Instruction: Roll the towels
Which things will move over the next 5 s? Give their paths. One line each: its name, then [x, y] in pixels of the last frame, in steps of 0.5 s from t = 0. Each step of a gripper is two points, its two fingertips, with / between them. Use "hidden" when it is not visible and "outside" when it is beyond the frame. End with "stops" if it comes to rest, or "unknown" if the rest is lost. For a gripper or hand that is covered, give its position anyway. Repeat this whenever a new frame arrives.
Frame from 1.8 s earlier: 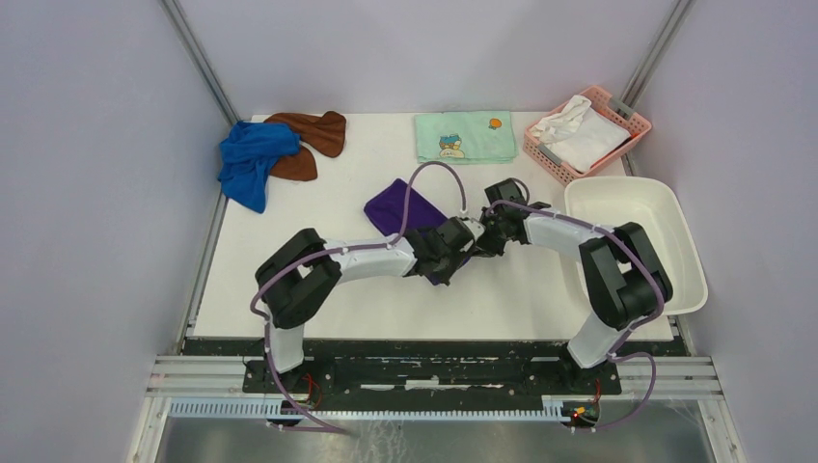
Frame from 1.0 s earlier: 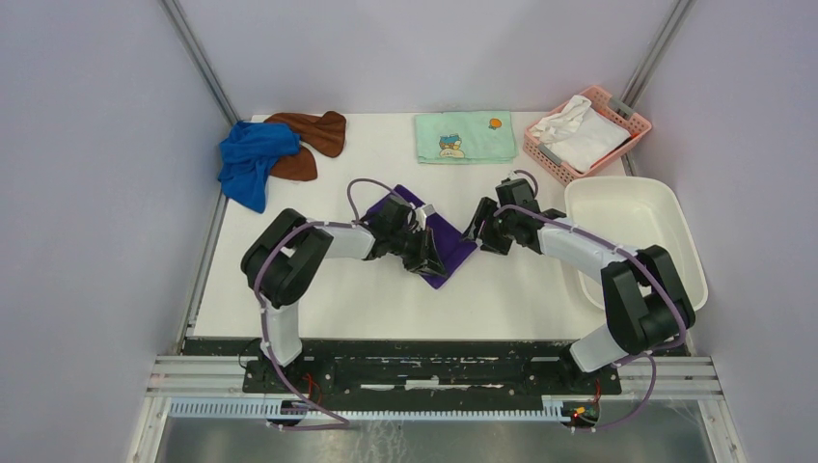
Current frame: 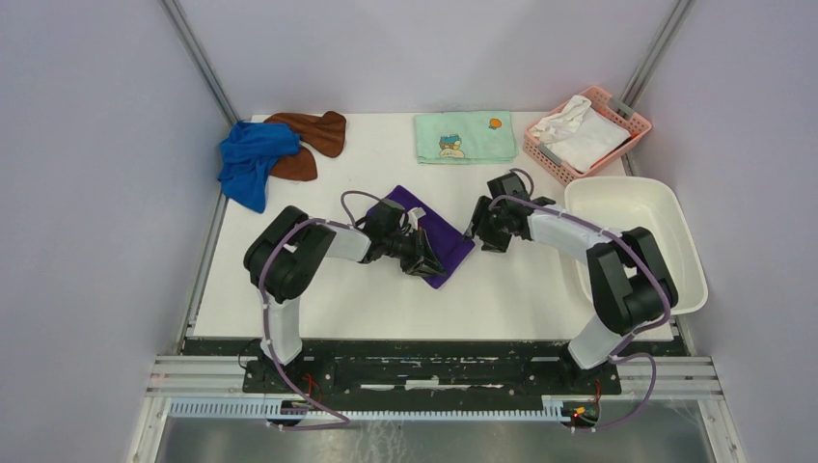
robot's left gripper: [444, 275]/[445, 274] [443, 274]/[444, 274] [443, 275]/[444, 274] [442, 274]/[443, 274] [442, 274]/[443, 274] [441, 273]/[442, 272] [441, 271]/[442, 271] [439, 270]/[441, 269] [429, 257]/[448, 260] [448, 266]/[466, 283] [451, 268]/[462, 284]
robot's right gripper: [464, 238]/[481, 247] [472, 247]/[479, 249] [469, 243]/[478, 246] [469, 249]/[482, 255] [457, 246]/[469, 254] [454, 246]/[466, 254] [453, 242]/[463, 250] [461, 248]/[463, 249] [474, 251]/[476, 252] stops

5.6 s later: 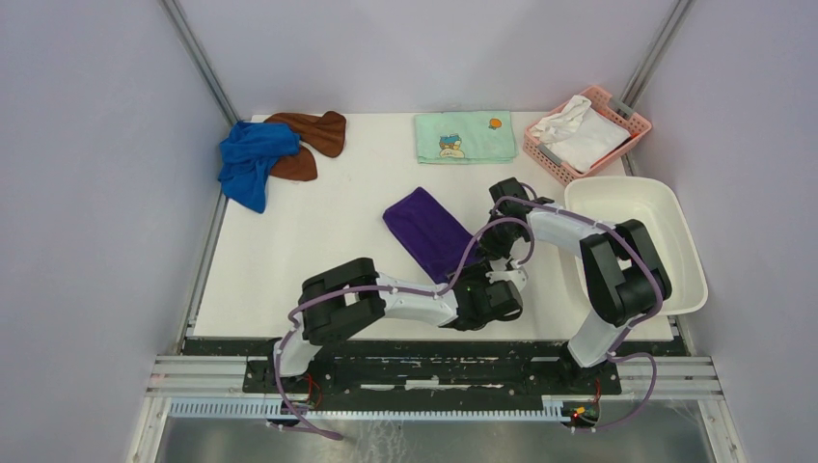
robot's left gripper: [457, 267]/[467, 282] [453, 271]/[456, 276] [456, 272]/[457, 273] [451, 267]/[452, 267] [449, 270]/[450, 270] [448, 270]/[449, 270] [441, 269]/[450, 267] [435, 264]/[459, 275] [446, 265]/[462, 283] [451, 274]/[453, 277] [447, 264]/[450, 266]
robot's right gripper: [475, 257]/[477, 258] [474, 257]/[475, 258] [465, 241]/[478, 247] [474, 238]/[490, 251] [469, 239]/[483, 254] [457, 245]/[468, 256] [460, 252]/[462, 253] [468, 253]/[470, 255] [468, 255]/[471, 257] [467, 255]/[470, 256] [464, 229]/[480, 241]

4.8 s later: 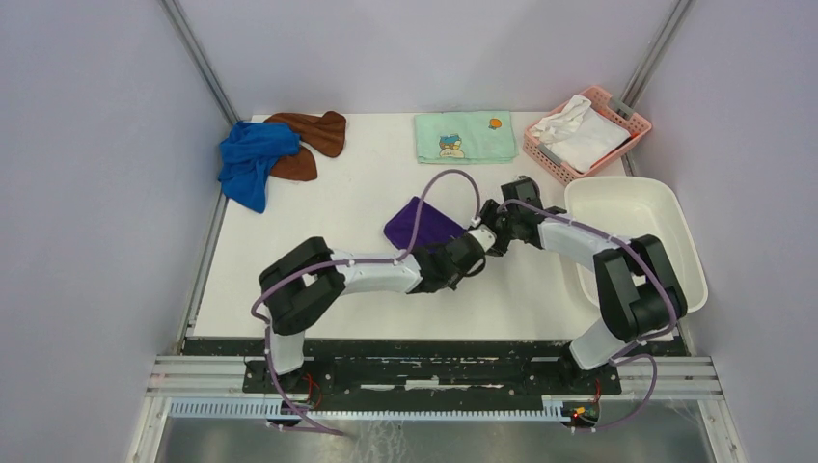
robot's left gripper: [451, 267]/[453, 270] [443, 262]/[446, 262] [442, 263]/[444, 261] [443, 261]/[444, 260] [427, 260]/[441, 255] [441, 254]/[467, 269] [444, 258]/[460, 276] [445, 260]/[450, 265] [448, 254]/[454, 257] stops
robot's right gripper: [462, 239]/[475, 248] [465, 231]/[481, 244] [456, 232]/[468, 245] [450, 233]/[457, 240] [458, 239]/[463, 242] [462, 243]/[467, 246] [462, 243]/[467, 247] [462, 242]/[470, 247] [466, 228]/[483, 241] [456, 231]/[471, 244] [453, 231]/[460, 239]

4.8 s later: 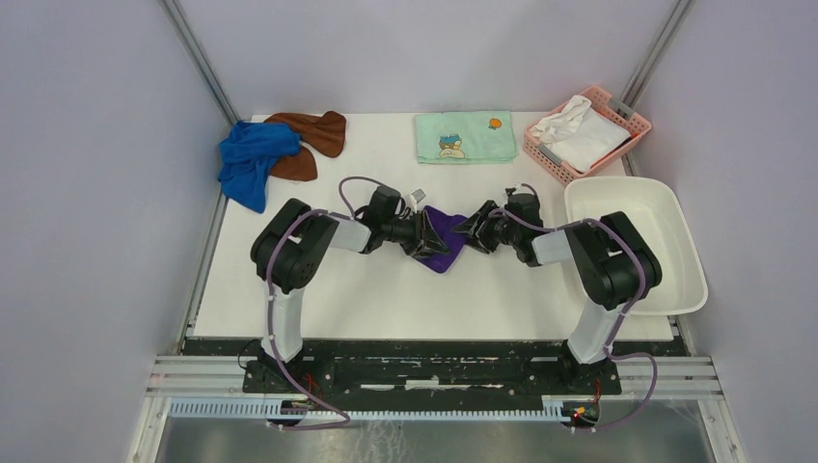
robot's left gripper: [447, 257]/[450, 255] [429, 261]/[445, 256] [442, 253]/[468, 265] [446, 257]/[461, 271] [446, 258]/[456, 267] [445, 253]/[450, 256] [444, 250]/[448, 250] [442, 249]/[446, 248] [428, 254]/[444, 251] [437, 252]/[459, 262] [446, 251]/[464, 265]
robot's right gripper: [453, 231]/[461, 239] [456, 236]/[463, 241] [461, 241]/[469, 245] [462, 241]/[470, 246] [460, 241]/[468, 246] [461, 230]/[479, 243] [456, 227]/[471, 242] [448, 223]/[456, 233] [453, 231]/[461, 236] [461, 236]/[469, 242] [461, 238]/[470, 244]

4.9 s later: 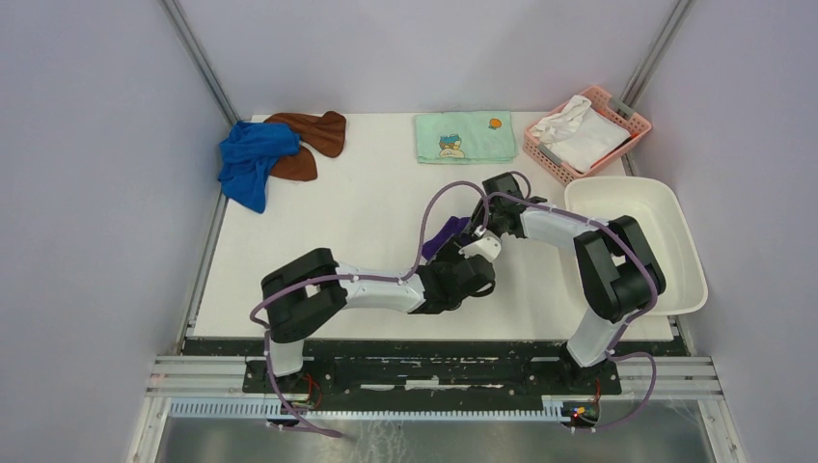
purple towel: [446, 240] [450, 238] [453, 235] [453, 233] [452, 231] [451, 232] [451, 234] [463, 239] [559, 198] [603, 240] [612, 280]
robot's left gripper: [444, 252]/[463, 266] [449, 252]/[461, 263] [447, 247]/[451, 249] [448, 244]/[452, 244] [449, 244]/[452, 243] [446, 245]/[448, 243] [443, 248]/[449, 243] [403, 237]/[427, 230] [340, 200]/[375, 202] [337, 211]/[372, 213] [337, 211]/[372, 214]
robot's right gripper: [461, 238]/[470, 243] [459, 237]/[468, 243] [459, 227]/[476, 241] [456, 222]/[471, 238] [453, 220]/[465, 234] [448, 222]/[461, 234] [450, 227]/[456, 232] [465, 232]/[473, 237] [555, 183]/[563, 191] [622, 228]/[625, 239] [623, 271]/[628, 282]

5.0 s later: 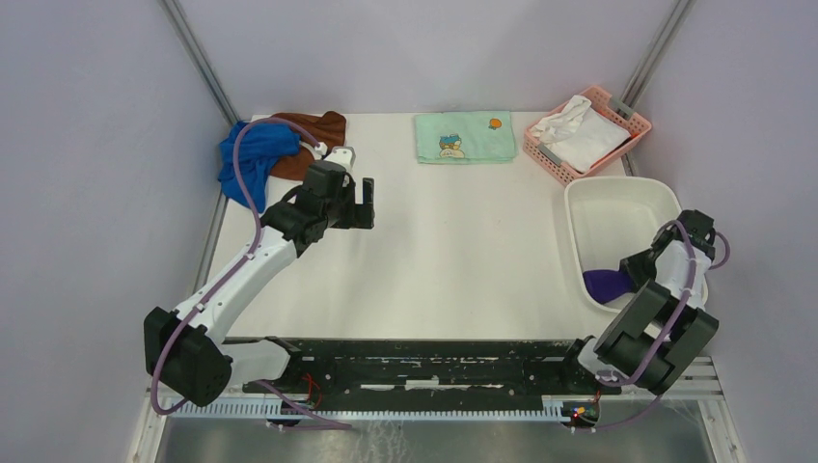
purple towel: [612, 284] [614, 292] [616, 296] [617, 301] stops
blue towel: [254, 161] [254, 161] [254, 161] [254, 161] [254, 161] [254, 161] [255, 161] [256, 160] [279, 170] [345, 201] [412, 231]
robot's left gripper: [337, 211]/[372, 214] [337, 211]/[372, 214] [337, 212]/[372, 214] [337, 212]/[372, 214] [337, 212]/[372, 214] [334, 211]/[370, 213] [289, 199]/[322, 188] [248, 184]/[273, 170] [257, 182]/[257, 182] [328, 89]/[328, 89] [393, 198]/[417, 199]
robot's right gripper: [623, 275]/[628, 285] [621, 289]/[629, 302] [623, 288]/[633, 307] [623, 291]/[634, 315] [625, 286]/[638, 315] [627, 251]/[643, 286] [566, 207]/[590, 230] [523, 209]/[548, 222] [521, 210]/[546, 223] [515, 209]/[540, 220] [505, 215]/[531, 221]

